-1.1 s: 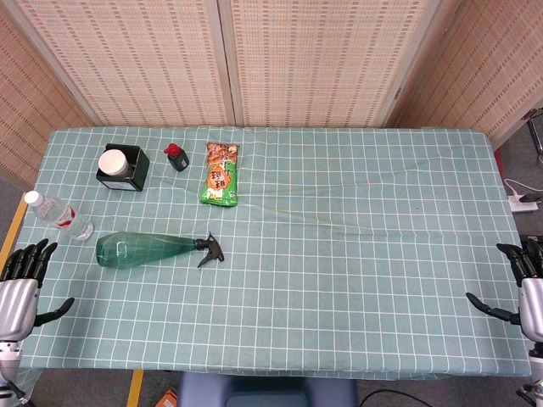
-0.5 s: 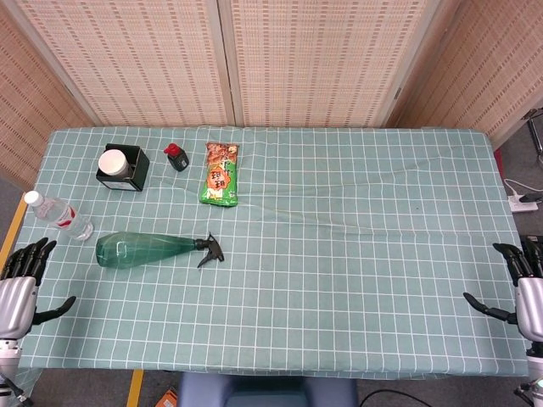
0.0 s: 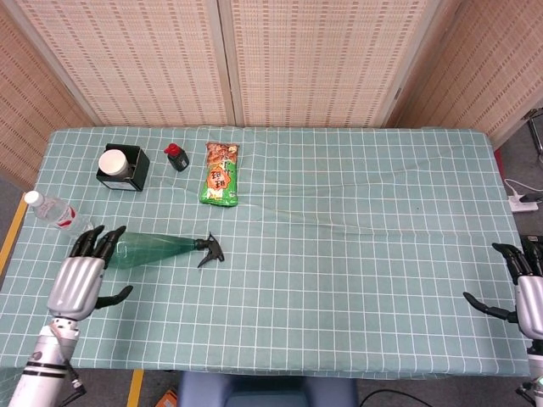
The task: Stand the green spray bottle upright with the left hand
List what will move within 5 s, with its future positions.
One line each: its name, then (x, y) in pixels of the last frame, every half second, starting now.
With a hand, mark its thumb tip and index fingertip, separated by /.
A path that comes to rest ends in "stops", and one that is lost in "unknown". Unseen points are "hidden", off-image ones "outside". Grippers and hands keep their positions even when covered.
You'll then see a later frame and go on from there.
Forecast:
green spray bottle: (151, 249) (151, 249) (151, 249) (151, 249) (151, 249) (151, 248) (148, 248) (145, 251) (147, 238) (150, 223) (150, 212)
left robot hand: (132, 287)/(126, 226) (184, 263)/(191, 213) (194, 248)/(198, 211) (197, 248)/(199, 215) (202, 243)/(204, 210) (190, 242)/(192, 210) (182, 244)/(182, 217) (176, 248)/(176, 224) (175, 239)/(175, 213) (173, 228)/(170, 200) (164, 217)/(150, 191)

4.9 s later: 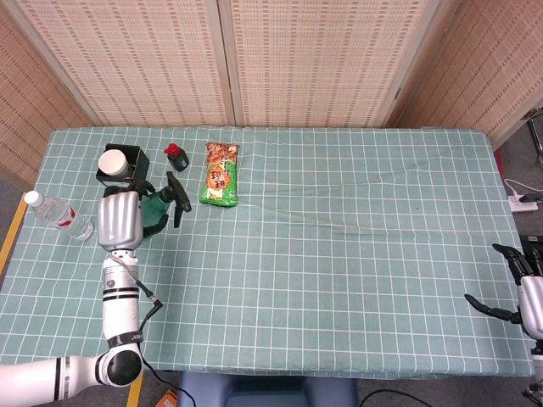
green spray bottle: (151, 208) (148, 227) (155, 212) (151, 220) (154, 226) (154, 228) (145, 232) stops
left robot hand: (167, 215)/(154, 188) (154, 223)/(136, 202) (156, 211)/(132, 194) (153, 220)/(134, 200) (154, 224)/(135, 204) (154, 226)/(133, 197) (148, 227)/(118, 190) (140, 232)/(106, 191) (126, 237)/(90, 194) (86, 264)/(53, 221) (71, 298)/(70, 246)
right robot hand: (465, 295)/(493, 245) (466, 293)/(495, 244) (466, 293)/(495, 243) (465, 293)/(495, 244) (465, 293)/(495, 244) (464, 293)/(492, 246) (464, 294)/(491, 248) (463, 294)/(488, 250) (462, 295)/(486, 252) (456, 297)/(477, 253) (456, 296)/(477, 253)

